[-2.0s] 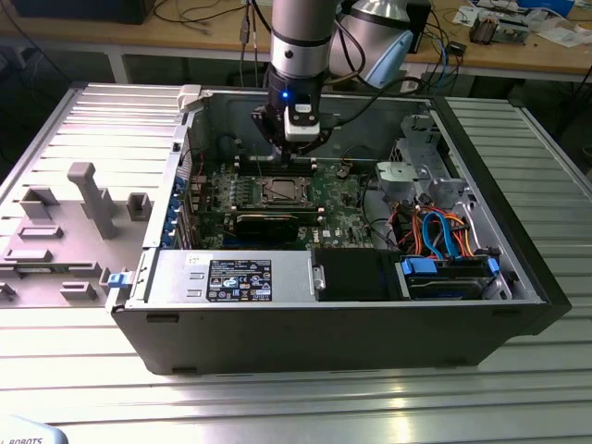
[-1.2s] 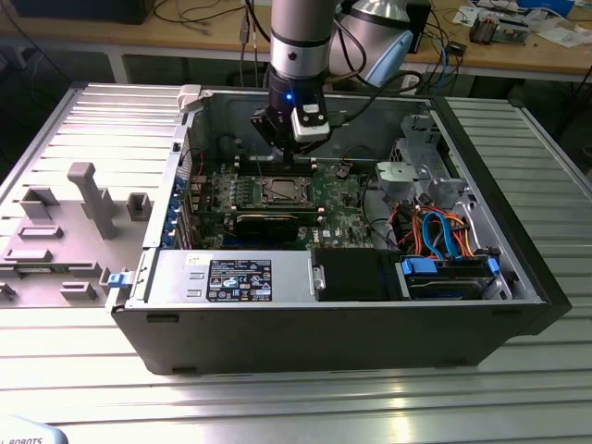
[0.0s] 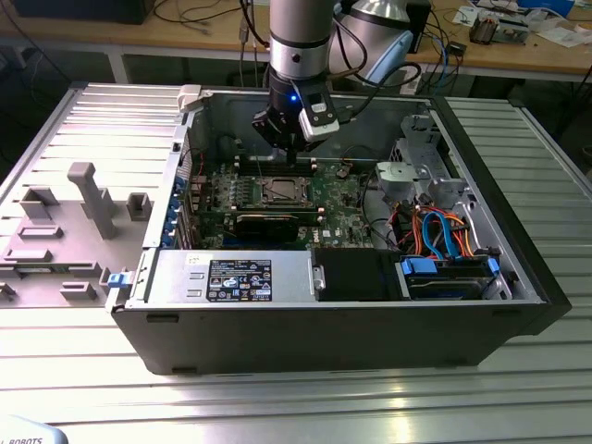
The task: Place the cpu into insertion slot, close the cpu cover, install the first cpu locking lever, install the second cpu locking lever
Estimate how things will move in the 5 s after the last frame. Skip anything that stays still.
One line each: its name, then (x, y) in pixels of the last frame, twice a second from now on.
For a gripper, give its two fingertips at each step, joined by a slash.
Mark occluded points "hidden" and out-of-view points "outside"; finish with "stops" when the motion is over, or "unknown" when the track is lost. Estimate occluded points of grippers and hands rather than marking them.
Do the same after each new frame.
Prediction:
gripper: (291, 165)/(290, 165) (291, 165)/(290, 165) (288, 165)/(288, 165) (287, 165)/(286, 165) (286, 165)/(286, 165) (286, 165)/(286, 165) (282, 165)/(281, 165) (273, 165)/(273, 165) (267, 165)/(266, 165) stops

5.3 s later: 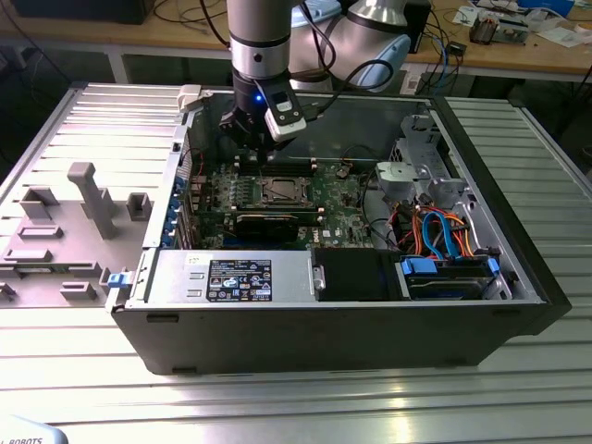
gripper: (263, 165)/(262, 165) (262, 165)/(261, 165) (260, 165)/(260, 165) (260, 165)/(260, 165) (260, 165)/(260, 165) (259, 165)/(258, 165) (255, 165)/(255, 165) (248, 165)/(247, 165) (247, 162)/(247, 162) (247, 158)/(247, 158) (248, 156)/(247, 156)

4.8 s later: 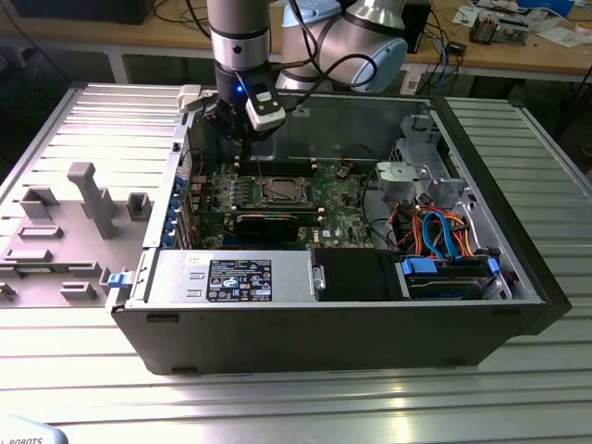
metal cpu locking lever: (259, 164) (260, 164) (261, 164) (262, 164) (263, 164) (264, 164) (265, 164) (268, 165) (271, 166) (274, 167) (278, 168)
gripper: (247, 156)/(247, 156) (251, 156)/(251, 156) (256, 156)/(255, 156) (257, 156)/(257, 156) stops

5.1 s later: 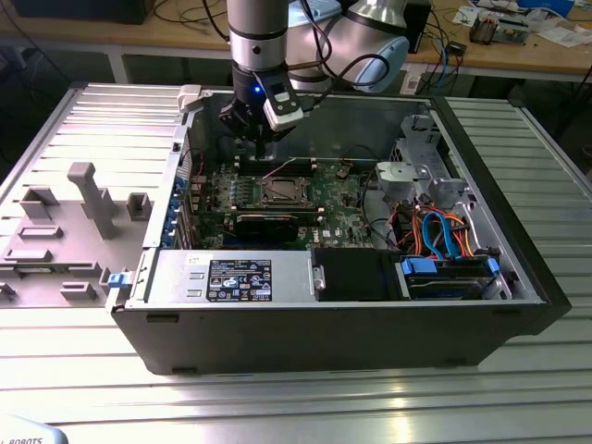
gripper: (261, 156)/(261, 156) (262, 157)/(262, 157) (266, 158)/(266, 158) (269, 160)/(269, 160) (272, 161)/(272, 161) (276, 161)/(276, 161) (279, 162)/(279, 162) (282, 163)/(282, 163) (286, 165)/(286, 165) (290, 167)/(290, 167) (292, 170)/(291, 170)

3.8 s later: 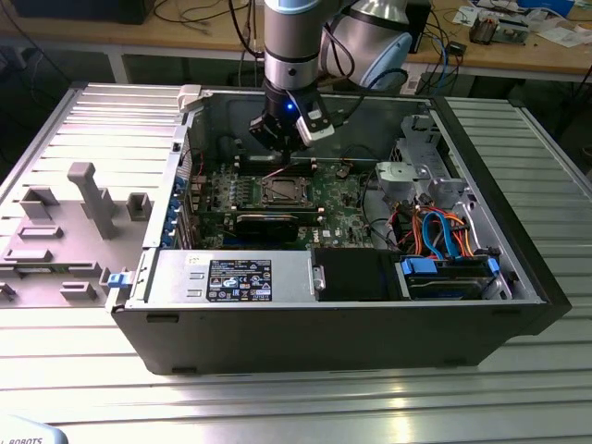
gripper: (284, 164)/(284, 164) (289, 166)/(289, 166) (291, 169)/(291, 169) (292, 171)/(291, 171) stops

